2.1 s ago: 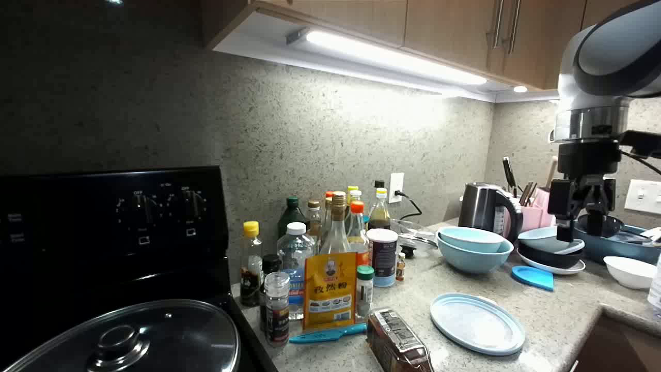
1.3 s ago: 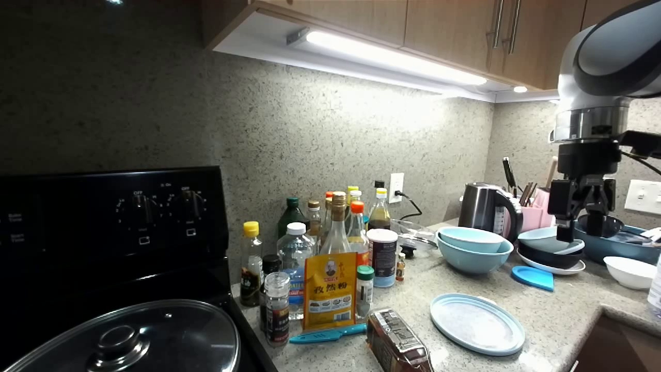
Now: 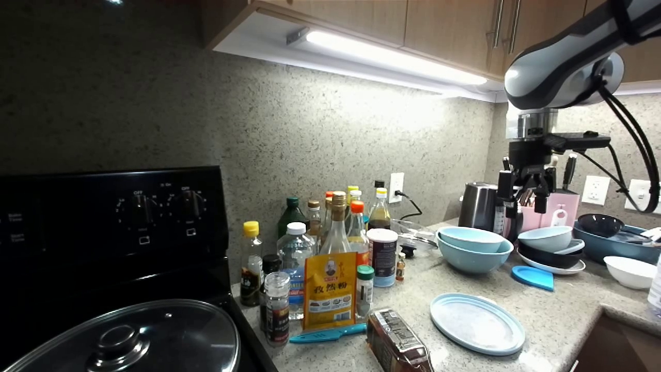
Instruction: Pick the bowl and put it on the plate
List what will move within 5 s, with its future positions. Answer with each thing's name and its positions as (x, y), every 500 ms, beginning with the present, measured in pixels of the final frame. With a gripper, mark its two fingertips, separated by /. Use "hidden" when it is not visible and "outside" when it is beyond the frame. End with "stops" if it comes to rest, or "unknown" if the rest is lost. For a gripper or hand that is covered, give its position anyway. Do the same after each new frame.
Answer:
gripper: (540, 214)/(513, 219) (513, 213)/(485, 218) (499, 224)/(471, 230) (497, 226)/(470, 231) (507, 236)/(479, 242) (512, 241)/(484, 247) (494, 231)/(464, 236) (492, 231)/(461, 236) (495, 240)/(464, 245) (490, 237)/(461, 243) (486, 234)/(460, 242)

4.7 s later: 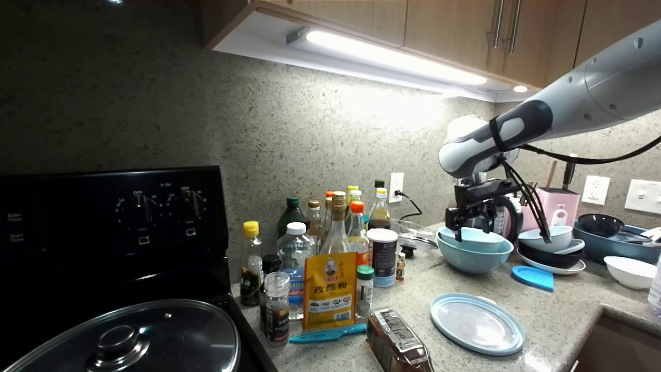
small light blue bowl: (472, 245) (472, 245) (475, 247) (476, 248) (485, 245) (497, 235) (494, 219) (497, 210) (499, 212) (494, 224) (494, 235)
large light blue bowl: (474, 252) (474, 252) (474, 252) (474, 252) (483, 254) (497, 256) stops
gripper: (486, 233)/(460, 241) (485, 236)/(459, 243) (482, 244)/(458, 252) (482, 248)/(465, 253) (474, 250)/(470, 251) (466, 235)/(464, 235) (465, 223)/(463, 223) (464, 214)/(462, 214) (463, 214)/(461, 214) (455, 222)/(453, 222) (456, 233)/(454, 233)

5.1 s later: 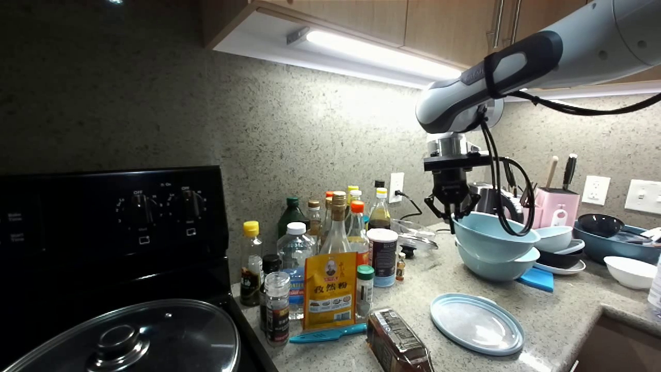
small light blue bowl: (495, 237) (492, 242) (487, 252) (484, 262) (480, 275) (477, 285) (480, 302) (473, 299) (469, 295) stops
light blue plate: (477, 323) (477, 323) (477, 323) (477, 323) (477, 323) (477, 323) (476, 322) (469, 315) (465, 309) stops
gripper: (456, 234)/(454, 234) (453, 239)/(450, 240) (447, 249)/(445, 249) (443, 260)/(441, 260) (439, 272)/(436, 272) (437, 281)/(434, 282) (441, 302)/(438, 303) (432, 297)/(430, 298) (434, 296)/(421, 297) (442, 294)/(412, 295) (440, 266)/(406, 266)

